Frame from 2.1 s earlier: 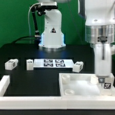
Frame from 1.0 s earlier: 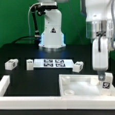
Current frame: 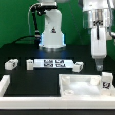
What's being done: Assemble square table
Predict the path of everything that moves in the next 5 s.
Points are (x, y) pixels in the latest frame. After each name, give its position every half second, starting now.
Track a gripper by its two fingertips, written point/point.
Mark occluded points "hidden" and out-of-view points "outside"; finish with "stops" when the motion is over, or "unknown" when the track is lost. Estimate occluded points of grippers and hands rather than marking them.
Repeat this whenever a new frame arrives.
gripper: (100, 64)/(100, 69) (89, 56)/(97, 60) (85, 57)/(100, 59) (76, 62)/(93, 63) (71, 61)/(87, 63) (66, 57)/(81, 59) (66, 59)/(80, 62) (69, 61)/(83, 64) (73, 64)/(86, 66) (70, 65)/(83, 68) (71, 67)/(81, 69)

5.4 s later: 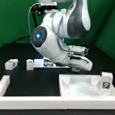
white tagged table leg: (77, 66) (76, 64) (73, 57) (71, 52) (69, 51) (71, 53) (73, 56) (70, 62) (70, 68) (70, 75) (70, 79)
gripper: (73, 67)/(79, 68) (72, 67)/(78, 68) (68, 55)/(75, 55) (65, 52)/(72, 52) (65, 47)/(73, 47) (68, 44)/(78, 44) (70, 46)/(79, 46) (65, 56)/(75, 57) (65, 57)/(75, 57) (66, 68)/(76, 69) (66, 70)/(75, 71)

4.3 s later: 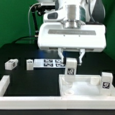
white tagged table leg: (70, 72) (70, 79) (70, 79) (71, 80) (71, 80) (69, 82) stops
gripper: (67, 65)/(77, 65) (66, 69)/(75, 70) (66, 70)/(75, 71) (68, 70)/(77, 71) (68, 71)/(77, 72) (63, 71)/(81, 72) (62, 71)/(83, 72) (58, 72)/(79, 73) (57, 73)/(79, 71) (56, 74)/(77, 72) (59, 78)/(79, 75)

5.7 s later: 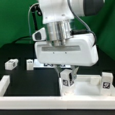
white tagged table leg: (68, 82) (67, 82) (68, 82) (70, 82) (69, 82) (69, 82) (70, 82) stops
gripper: (63, 78)/(71, 79) (63, 78)/(71, 79) (63, 78)/(71, 79) (68, 77)/(71, 79) (73, 78)/(75, 80) (69, 76)/(84, 80) (60, 77)/(81, 77) (67, 77)/(78, 77) (68, 76)/(74, 79) (72, 77)/(74, 80) (65, 76)/(80, 80)

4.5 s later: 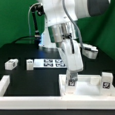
white tagged table leg: (71, 82) (70, 82) (70, 82) (70, 82) (70, 83) (70, 83) (70, 83) (70, 83) (70, 83) (68, 83) (69, 83)
gripper: (72, 77)/(74, 80) (65, 76)/(80, 80) (61, 77)/(82, 78) (67, 78)/(79, 79) (69, 78)/(74, 81) (70, 78)/(73, 81) (63, 78)/(81, 80) (60, 80)/(81, 78) (63, 79)/(78, 79) (65, 79)/(72, 80) (66, 78)/(70, 81)

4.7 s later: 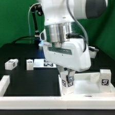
white tagged table leg: (105, 81) (106, 83) (107, 84) (107, 84) (107, 84) (107, 84) (106, 83) (106, 83) stops
white tagged table leg: (68, 83) (70, 83) (71, 83) (70, 83) (70, 83) (70, 83) (70, 83) stops
gripper: (64, 78)/(69, 80) (67, 78)/(70, 81) (71, 78)/(71, 81) (65, 76)/(79, 81) (61, 78)/(81, 80) (67, 78)/(75, 80) (70, 78)/(74, 81) (74, 78)/(73, 82) (73, 77)/(75, 82) (68, 76)/(80, 82) (60, 77)/(79, 81)

